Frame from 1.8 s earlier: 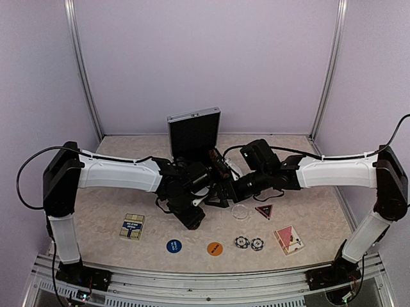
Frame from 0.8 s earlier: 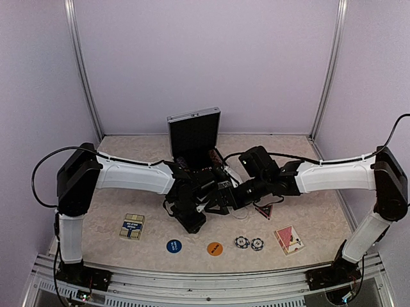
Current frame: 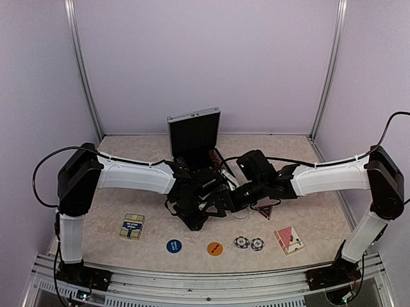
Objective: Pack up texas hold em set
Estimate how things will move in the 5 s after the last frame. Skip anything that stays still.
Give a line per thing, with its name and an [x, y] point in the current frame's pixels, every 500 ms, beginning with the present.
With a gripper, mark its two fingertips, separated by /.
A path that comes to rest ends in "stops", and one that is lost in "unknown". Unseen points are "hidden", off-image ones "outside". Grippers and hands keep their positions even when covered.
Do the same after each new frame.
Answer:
robot's left gripper: [192, 222]/[199, 229] [195, 217]/[201, 224] [180, 206]/[192, 215] [181, 203]/[192, 211] [180, 205]/[191, 213] [181, 206]/[189, 212] [182, 206]/[189, 212] [185, 203]/[192, 209] [169, 194]/[181, 200] [152, 188]/[165, 191] [132, 169]/[147, 168]
robot's right gripper: [202, 213]/[218, 208] [210, 214]/[225, 210] [212, 211]/[227, 207] [212, 211]/[227, 207] [212, 211]/[227, 207] [212, 211]/[227, 207] [212, 211]/[227, 208] [211, 213]/[226, 209] [200, 202]/[218, 197] [177, 211]/[195, 199] [172, 215]/[190, 202]

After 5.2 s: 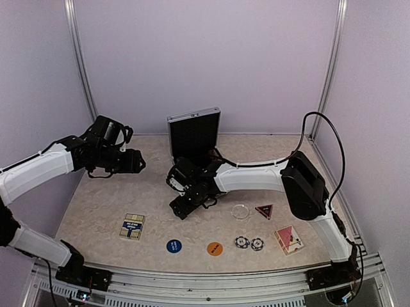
robot's left gripper: [129, 166]/[144, 165] [129, 169]/[146, 168] [132, 173]/[154, 170] [141, 180]/[163, 177] [141, 181]/[164, 179] [140, 180]/[162, 178] [139, 180]/[161, 177] [142, 183]/[164, 180] [145, 184]/[167, 182] [144, 186]/[167, 184] [152, 197]/[172, 194]
robot's right gripper: [176, 214]/[192, 202] [180, 212]/[189, 204] [182, 210]/[188, 204] [185, 206]/[194, 198] [182, 206]/[193, 197] [185, 207]/[196, 198] [186, 207]/[192, 202] [200, 227]/[206, 220] [192, 220]/[202, 208] [198, 233]/[209, 216] [200, 234]/[209, 219]

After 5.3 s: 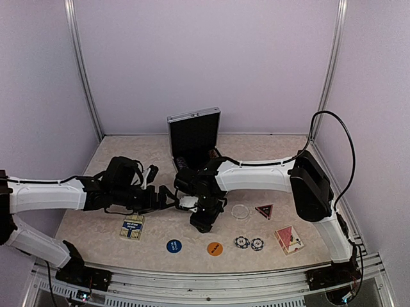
robot's left gripper: [161, 206]/[178, 202] [165, 209]/[181, 202] [167, 210]/[182, 202] [168, 210]/[183, 202] [157, 204]/[173, 195] [149, 199]/[165, 190] [147, 199]/[163, 190] [148, 200]/[164, 191] [149, 201]/[165, 192] [148, 204]/[165, 195] [148, 205]/[164, 197]
robot's right gripper: [201, 232]/[208, 221] [203, 230]/[207, 223] [203, 226]/[207, 219] [208, 222]/[213, 213] [190, 270]/[193, 238] [188, 285]/[190, 254] [189, 282]/[191, 252] [195, 265]/[200, 236] [189, 284]/[189, 251] [192, 294]/[189, 264] [191, 292]/[188, 262]

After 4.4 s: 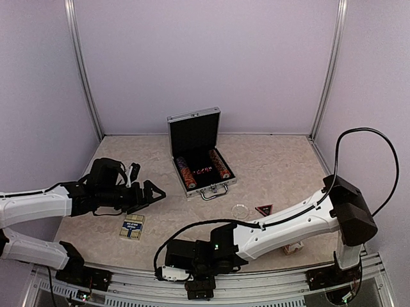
red poker chip: [191, 286] hidden hidden hidden [192, 234] stops
robot's left gripper: [148, 203]/[165, 195] [148, 205]/[164, 197] [148, 206]/[165, 197] [148, 206]/[165, 198] [149, 208]/[165, 201] [157, 213]/[169, 209] [179, 226]/[190, 221] [180, 231]/[193, 224] [184, 231]/[195, 224] [185, 231]/[195, 224] [182, 229]/[192, 222]
robot's right gripper: [193, 294]/[189, 264] [191, 293]/[188, 263] [190, 286]/[189, 259] [191, 258]/[196, 232] [194, 239]/[203, 216] [193, 228]/[206, 211] [193, 226]/[209, 222] [188, 223]/[203, 225] [186, 225]/[201, 228] [185, 224]/[200, 228] [195, 210]/[212, 201]

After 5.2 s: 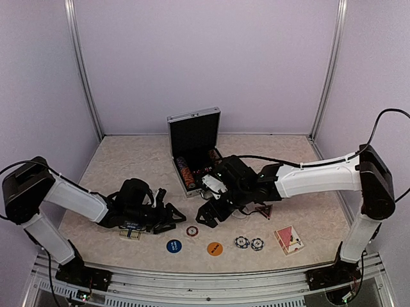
robot's left gripper: [175, 225]/[185, 218] [152, 203]/[165, 195] [150, 210]/[162, 202] [150, 210]/[163, 202] [151, 211]/[166, 202] [155, 217]/[170, 209] [153, 219]/[169, 211] [153, 218]/[168, 209] [150, 218]/[166, 210] [150, 219]/[166, 210] [157, 224]/[173, 216]
robot's right gripper: [197, 221]/[214, 206] [189, 236]/[203, 218] [186, 238]/[197, 224] [188, 235]/[194, 226] [190, 231]/[196, 222] [183, 224]/[192, 212] [184, 233]/[194, 220] [189, 234]/[198, 221] [189, 234]/[196, 224] [190, 233]/[195, 224] [192, 229]/[197, 220]

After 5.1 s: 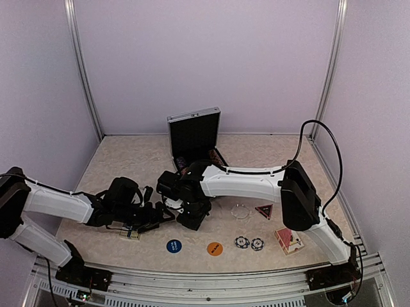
red poker chip: hidden hidden hidden hidden hidden hidden hidden [186, 213] [188, 206] [189, 202] [188, 201]
robot's left gripper: [159, 225]/[174, 217] [172, 225]/[183, 218] [181, 221]/[187, 213] [179, 220]/[185, 211] [180, 218]/[185, 210] [184, 217]/[186, 212] [186, 214]/[186, 213] [185, 210]/[185, 210] [189, 201]/[189, 200] stops
robot's right gripper: [191, 228]/[197, 219] [191, 222]/[197, 213] [193, 220]/[199, 211] [188, 220]/[195, 210] [185, 219]/[191, 210] [183, 221]/[189, 212] [182, 221]/[189, 211] [186, 225]/[202, 204] [194, 208]/[201, 204] [193, 205]/[197, 203] [193, 200]/[198, 197]

